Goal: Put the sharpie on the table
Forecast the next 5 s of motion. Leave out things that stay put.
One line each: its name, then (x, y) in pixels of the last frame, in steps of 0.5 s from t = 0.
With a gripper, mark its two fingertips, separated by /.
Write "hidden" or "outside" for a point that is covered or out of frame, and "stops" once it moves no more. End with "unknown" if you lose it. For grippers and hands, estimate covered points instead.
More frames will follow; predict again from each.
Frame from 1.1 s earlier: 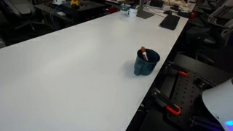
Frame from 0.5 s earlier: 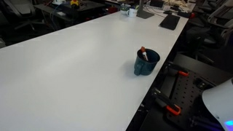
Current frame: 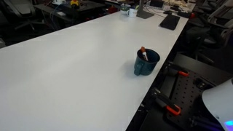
gripper: outside (129, 6)/(115, 3) (129, 15)/(115, 14) (131, 18)/(117, 19) (136, 31)/(123, 36) (142, 42)/(130, 47) (147, 35)/(133, 38) (144, 37)/(131, 40) (142, 43)/(130, 47) (143, 45)/(131, 49) (144, 46)/(131, 50)

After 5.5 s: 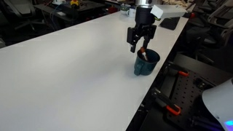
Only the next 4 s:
white marker with orange-brown cap: (146, 58) (146, 59) (145, 58) (148, 56) (157, 43) (170, 29) (173, 25) (167, 32) (160, 39)
gripper: (144, 48)/(133, 51) (144, 49)/(137, 52) (143, 49)/(140, 50) (146, 47)/(143, 48) (157, 34)/(154, 34) (171, 13)/(168, 14) (178, 14)/(175, 15) (166, 25)/(164, 27) (159, 32)/(157, 34)

